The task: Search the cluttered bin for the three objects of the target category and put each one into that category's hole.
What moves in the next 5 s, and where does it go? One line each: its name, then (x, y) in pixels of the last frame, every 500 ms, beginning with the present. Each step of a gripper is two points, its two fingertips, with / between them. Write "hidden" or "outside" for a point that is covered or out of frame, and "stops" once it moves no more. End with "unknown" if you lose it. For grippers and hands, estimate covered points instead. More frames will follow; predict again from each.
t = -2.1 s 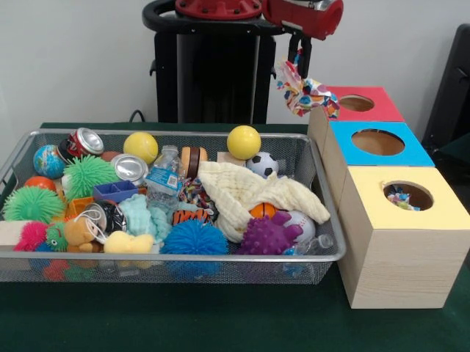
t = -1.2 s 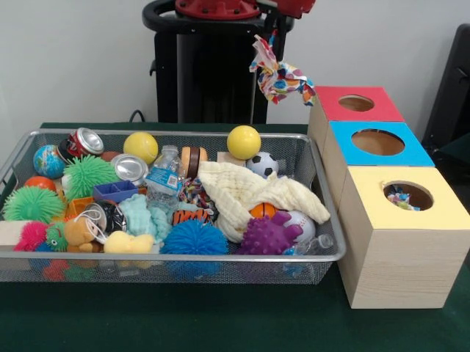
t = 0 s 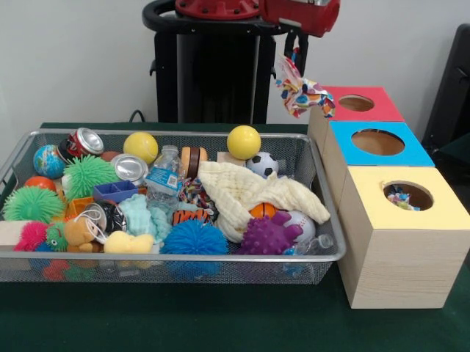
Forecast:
crumpled colorful polka-dot paper: (303, 90) (316, 97) (330, 108) (353, 123) (374, 130) (387, 130) (388, 139) (384, 153) (382, 165) (384, 172) (390, 177)
gripper: (289, 73)/(289, 73) (302, 80)/(302, 80) (315, 89)/(315, 89) (336, 104)/(336, 104) (357, 111)/(357, 111) (370, 109)/(370, 109) (367, 116)/(367, 116) (366, 132)/(366, 132) (362, 149)/(362, 149) (363, 155)/(363, 155) (372, 158)/(372, 158)

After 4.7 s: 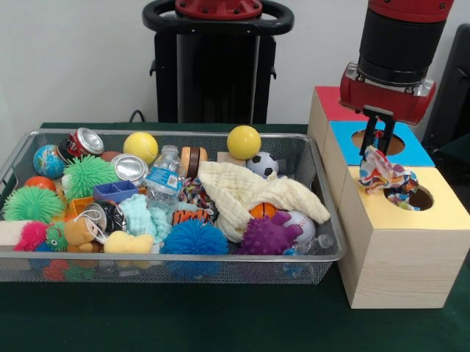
crumpled colorful polka-dot paper: (385, 174) (394, 179) (401, 183) (401, 183) (406, 186) (412, 192) (415, 195) (415, 195) (413, 196) stops
gripper: (366, 157)/(366, 157) (381, 159)/(381, 159) (389, 164)/(389, 164) (390, 164)/(390, 164) (397, 169)/(397, 169) (404, 183)/(404, 183) (402, 196)/(402, 196) (402, 203)/(402, 203) (404, 201)/(404, 201) (398, 201)/(398, 201) (397, 199)/(397, 199)

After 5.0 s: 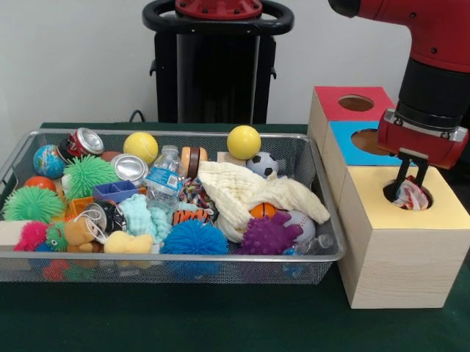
crumpled colorful polka-dot paper: (410, 197) (409, 199) (406, 203) (403, 208) (400, 213) stops
gripper: (397, 199)/(397, 199) (394, 204)/(394, 204) (384, 215)/(384, 215) (381, 223)/(381, 223) (376, 234)/(376, 234) (378, 234)/(378, 234) (383, 235)/(379, 234) (397, 239)/(374, 233) (397, 239)/(374, 233) (388, 237)/(386, 236) (389, 237)/(389, 237)

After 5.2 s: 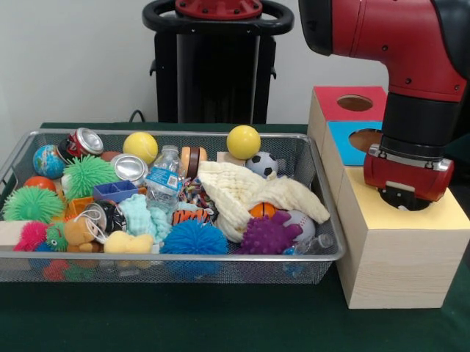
crumpled colorful polka-dot paper: (402, 214) (403, 214) (403, 212) (401, 211) (399, 210) (398, 209) (399, 206) (399, 200) (403, 196) stops
gripper: (389, 237)/(389, 237) (389, 236)/(389, 236) (389, 230)/(389, 230) (388, 227)/(388, 227) (387, 225)/(387, 225) (387, 225)/(387, 225) (389, 219)/(389, 219) (387, 206)/(387, 206) (393, 196)/(393, 196) (399, 195)/(393, 193) (412, 198)/(386, 190)

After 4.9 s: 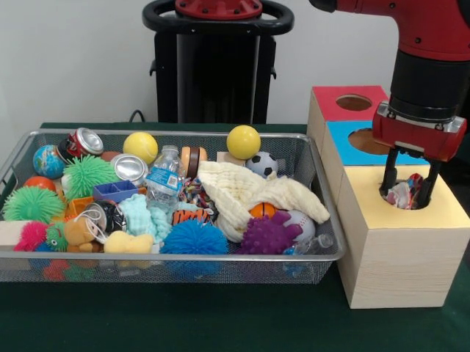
gripper: (412, 198)/(386, 190) (412, 198)/(386, 190) (412, 198)/(386, 190) (403, 191)/(403, 191) (408, 187)/(408, 187) (404, 185)/(401, 184) (420, 187)/(388, 178) (418, 187)/(386, 178) (412, 184)/(381, 174) (405, 175)/(386, 169) (397, 172)/(397, 172)

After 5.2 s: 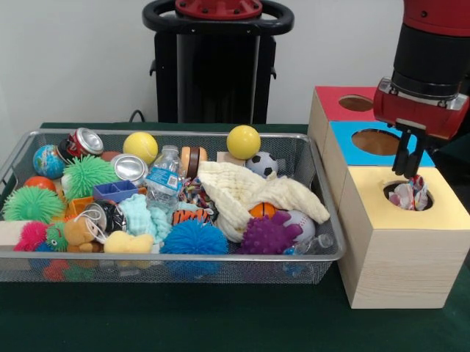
crumpled colorful polka-dot paper: (409, 195) (409, 195) (409, 196) (406, 199) (402, 203) (402, 206) (401, 207) (401, 208) (401, 207) (399, 203) (402, 198)
gripper: (397, 172)/(397, 172) (410, 174)/(410, 174) (415, 177)/(415, 177) (406, 189)/(406, 189) (398, 195)/(398, 195) (392, 207)/(392, 207) (398, 211)/(398, 211) (398, 219)/(398, 219) (398, 215)/(398, 215) (401, 202)/(401, 202) (405, 184)/(405, 184)

